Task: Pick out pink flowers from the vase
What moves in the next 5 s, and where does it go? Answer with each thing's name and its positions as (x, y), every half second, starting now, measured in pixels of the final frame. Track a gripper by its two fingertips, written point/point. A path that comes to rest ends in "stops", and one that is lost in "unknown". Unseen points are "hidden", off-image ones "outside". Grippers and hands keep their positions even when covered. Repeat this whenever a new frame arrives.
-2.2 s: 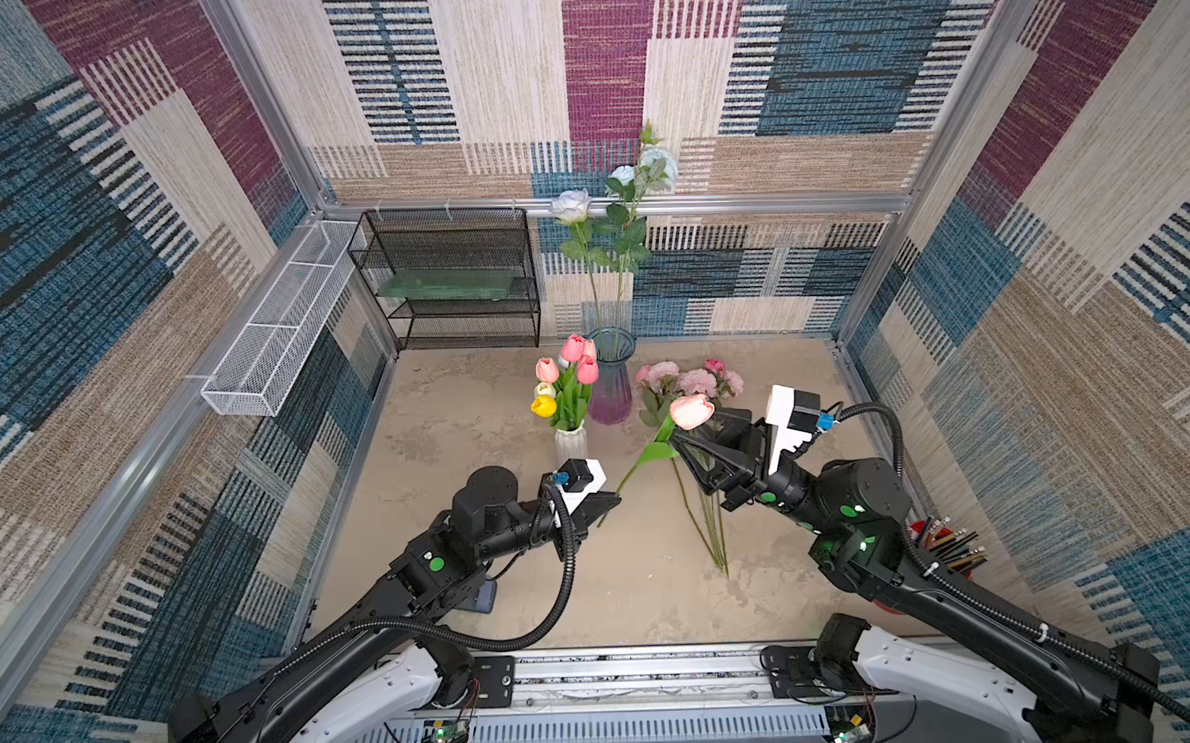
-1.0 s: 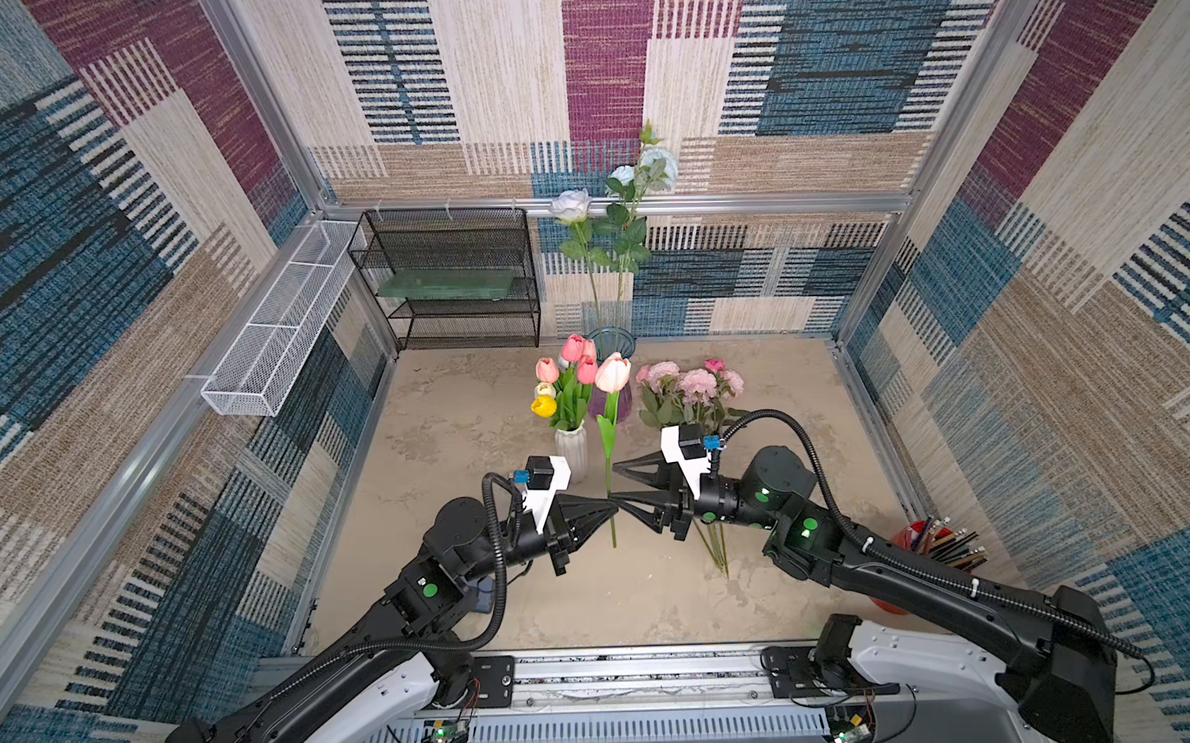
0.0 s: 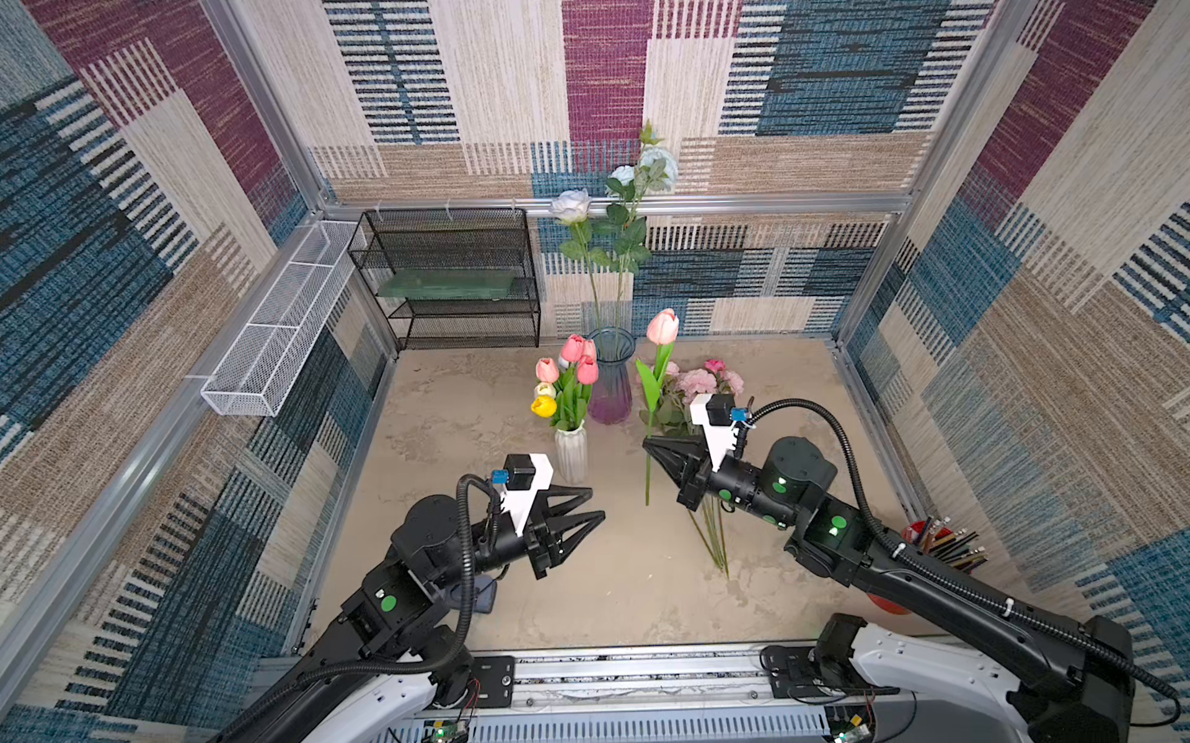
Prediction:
pale pink tulip: (654, 385) (675, 437) (681, 459) stops
robot's left gripper: (592, 493)/(603, 514) (559, 531)/(571, 555) (554, 545)/(565, 568) (555, 547)/(566, 571) (553, 545)/(564, 569) (529, 539)/(544, 561) (518, 535)/(534, 556) stops
robot's right gripper: (644, 443)/(644, 442) (679, 480)/(680, 480) (688, 496)/(690, 496) (684, 496)/(691, 496) (683, 468)/(694, 467) (640, 454)/(646, 446) (599, 404)/(603, 399) (585, 395)/(589, 389) (578, 388)/(581, 385) (582, 377)/(583, 376) (587, 367)/(588, 366)

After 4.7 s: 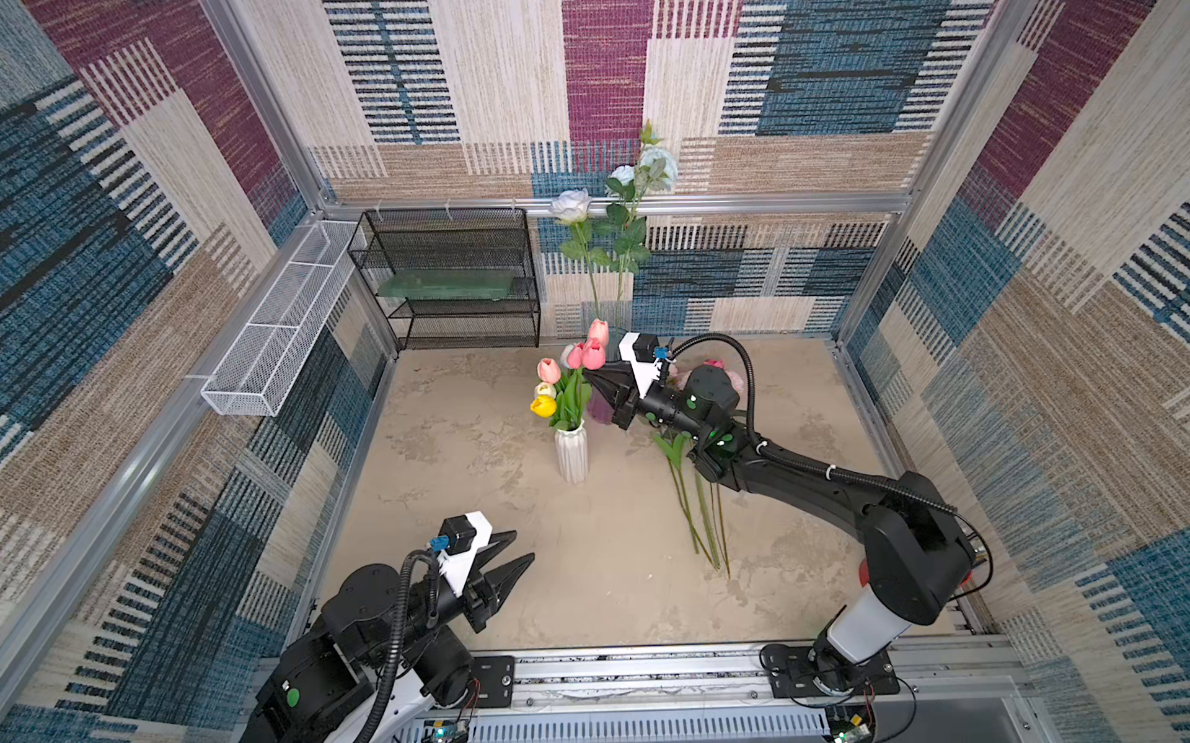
bright pink tulip: (573, 392) (574, 394) (576, 397) (576, 390) (576, 380) (579, 366) (589, 340) (618, 395) (647, 450) (659, 474) (640, 466)
salmon pink tulip: (586, 377) (587, 388) (587, 399) (586, 404) stops
robot's left gripper: (517, 535)/(533, 555) (518, 536)/(534, 557) (519, 536)/(535, 557) (519, 536)/(535, 557) (519, 536)/(535, 557) (518, 536)/(534, 557) (510, 527)/(528, 549) (541, 490)/(565, 523) (594, 495)/(606, 527) (614, 517)/(614, 518) (615, 523)/(615, 524)
robot's right gripper: (585, 370)/(586, 368) (583, 373)/(585, 369) (578, 394)/(583, 386) (578, 380)/(579, 378) (574, 358)/(575, 356) (574, 334)/(575, 332) (591, 313)/(592, 311) (621, 383)/(622, 380) (659, 441)/(659, 438) (671, 463)/(671, 460) (677, 476)/(682, 433)

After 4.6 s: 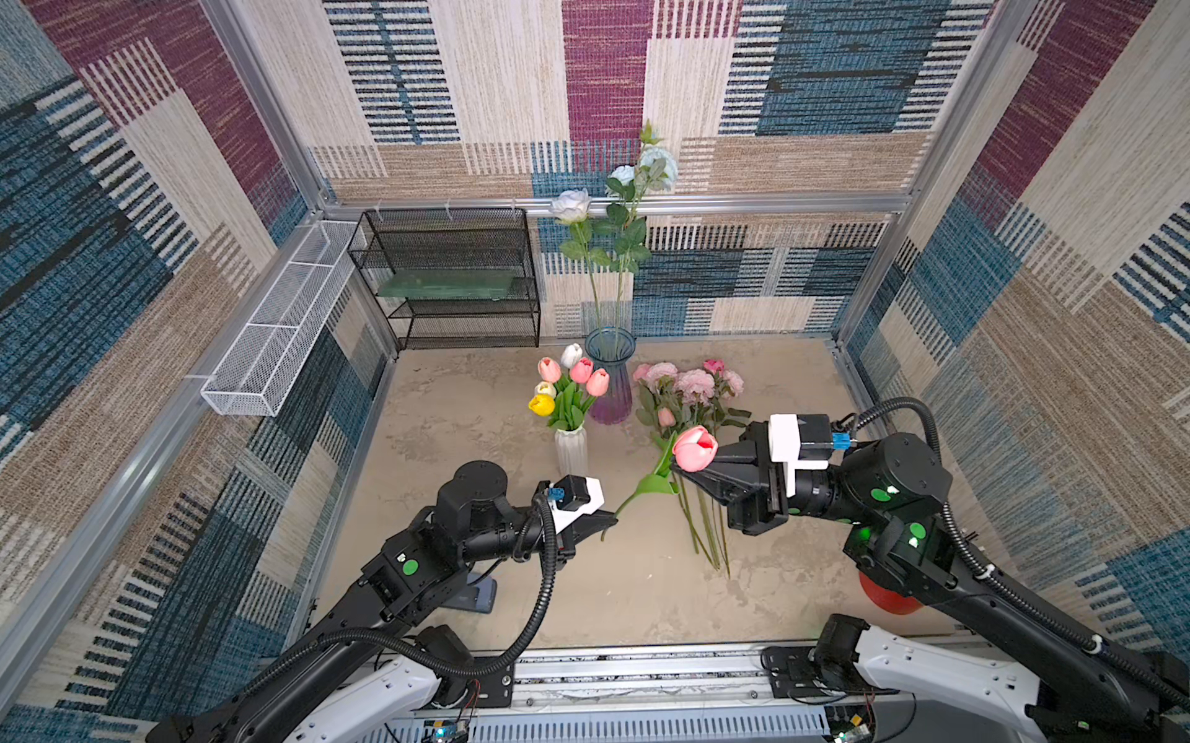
bright pink tulip: (660, 477) (635, 463) (609, 450) (599, 444) (643, 406) (689, 413) (690, 446) (682, 459) stops
robot's left gripper: (614, 518)/(615, 520) (614, 525)/(615, 526) (615, 532)/(615, 533) (615, 534)/(615, 536) (606, 518)/(612, 541) (565, 523)/(579, 545) (566, 535)/(580, 555) (563, 536)/(577, 557) (563, 536)/(577, 557) (562, 535)/(576, 556) (534, 537)/(550, 560)
robot's right gripper: (671, 463)/(671, 459) (681, 480)/(688, 434) (633, 524)/(633, 488) (606, 533)/(605, 505) (618, 501)/(618, 499) (686, 472)/(687, 471) (685, 500)/(687, 500) (687, 502)/(690, 501) (685, 500)/(697, 499) (688, 454)/(701, 453) (636, 434)/(644, 424)

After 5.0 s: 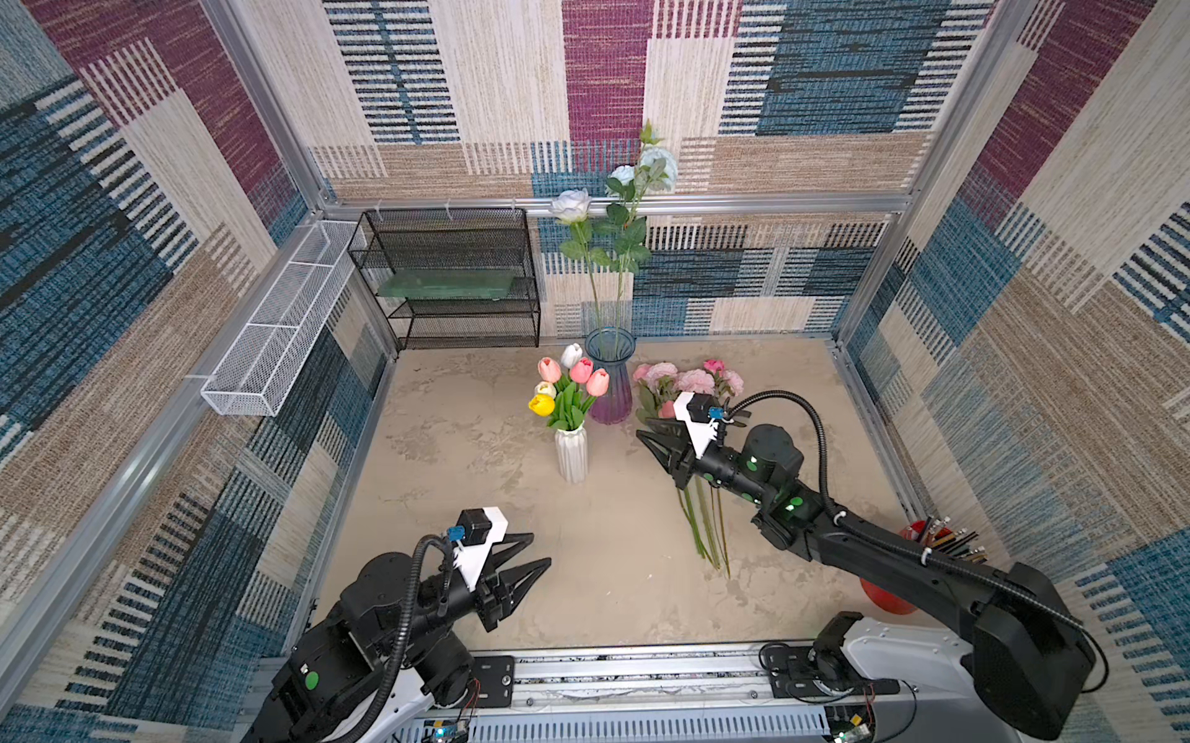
salmon pink tulip: (584, 411) (584, 411) (584, 411) (586, 406) (603, 385) (638, 375) (658, 404) (678, 432) (687, 441) (661, 413) (657, 408)
robot's left gripper: (534, 537)/(550, 560) (526, 537)/(542, 561) (523, 534)/(540, 558) (525, 533)/(542, 556) (524, 528)/(541, 550) (536, 508)/(560, 534) (596, 487)/(614, 519) (632, 502)/(636, 517) (634, 510)/(634, 512) stops
robot's right gripper: (636, 434)/(644, 424) (599, 417)/(606, 406) (586, 400)/(592, 392) (589, 395)/(590, 394) (612, 361)/(613, 360) (654, 365)/(655, 364) (692, 423)/(693, 421) (711, 429)/(711, 428) (706, 438)/(712, 418) (694, 466)/(706, 431) (629, 488)/(640, 457)

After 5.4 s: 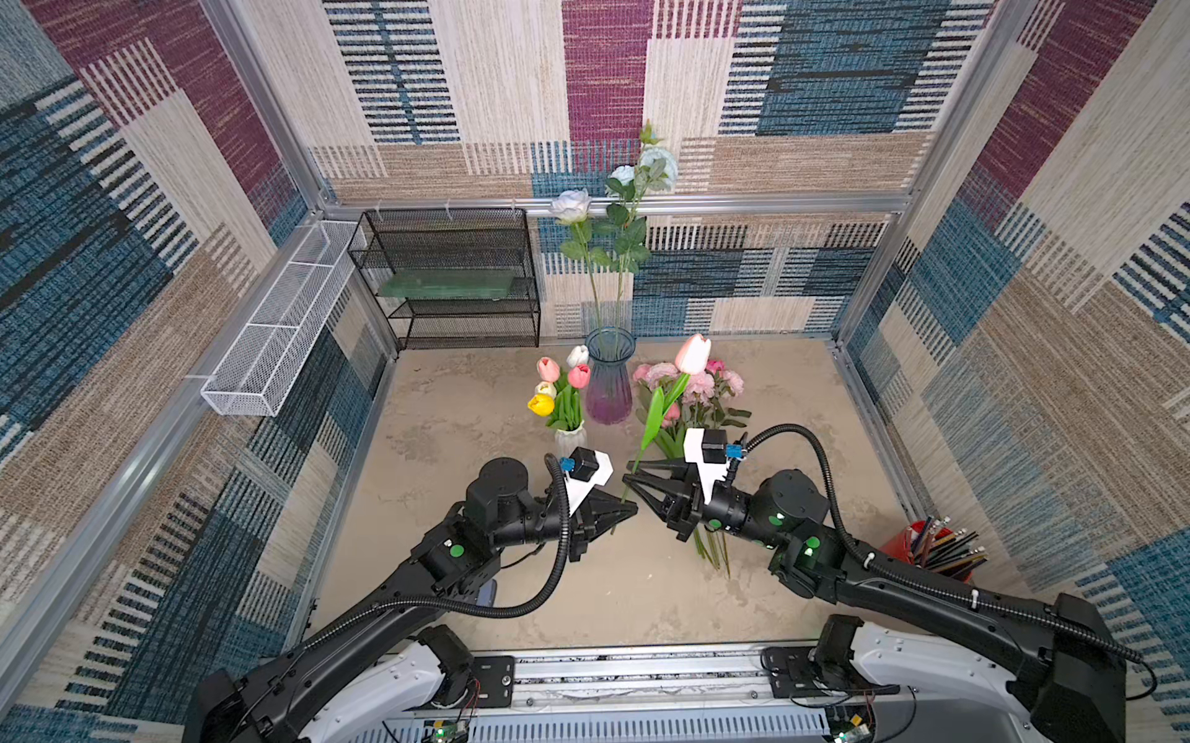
salmon pink tulip: (662, 409) (675, 407) (701, 396) (699, 450) (692, 463) stops
robot's left gripper: (635, 509)/(636, 510) (632, 499)/(639, 519) (619, 487)/(630, 508) (611, 482)/(623, 503) (612, 482)/(624, 502) (612, 482)/(624, 502) (564, 475)/(581, 493) (515, 511)/(535, 530) stops
robot's right gripper: (624, 476)/(628, 466) (635, 460)/(636, 459) (686, 449)/(688, 449) (696, 493)/(697, 493) (689, 495)/(694, 495) (689, 478)/(702, 477) (668, 465)/(679, 458) (602, 433)/(611, 419) (583, 402)/(589, 392) (578, 402)/(582, 393) (589, 393)/(594, 382)

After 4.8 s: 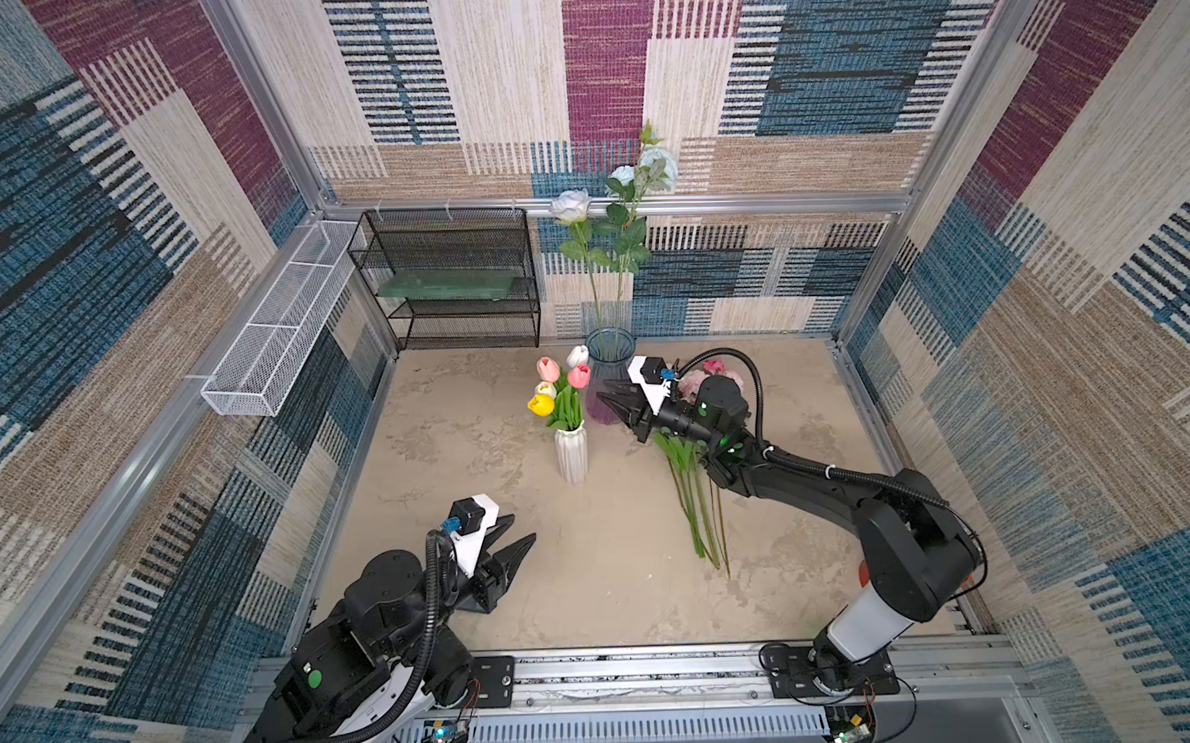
bright pink tulip: (575, 407) (575, 407) (570, 405) (570, 405) (578, 396) (593, 381) (621, 351) (651, 384) (661, 406) (652, 408) (627, 413)
robot's left gripper: (515, 518)/(535, 536) (517, 519)/(537, 536) (518, 519)/(538, 536) (518, 519)/(538, 537) (520, 521)/(538, 539) (521, 521)/(540, 539) (528, 516)/(550, 537) (571, 479)/(595, 504) (620, 475)/(634, 495) (632, 484)/(633, 485) (624, 497)/(625, 499)
robot's right gripper: (597, 394)/(603, 384) (577, 394)/(582, 383) (571, 393)/(574, 387) (573, 390)/(574, 389) (586, 378)/(586, 377) (600, 361)/(600, 360) (629, 334)/(629, 333) (662, 364)/(663, 363) (676, 393)/(676, 392) (672, 403)/(675, 397) (673, 432)/(683, 406)

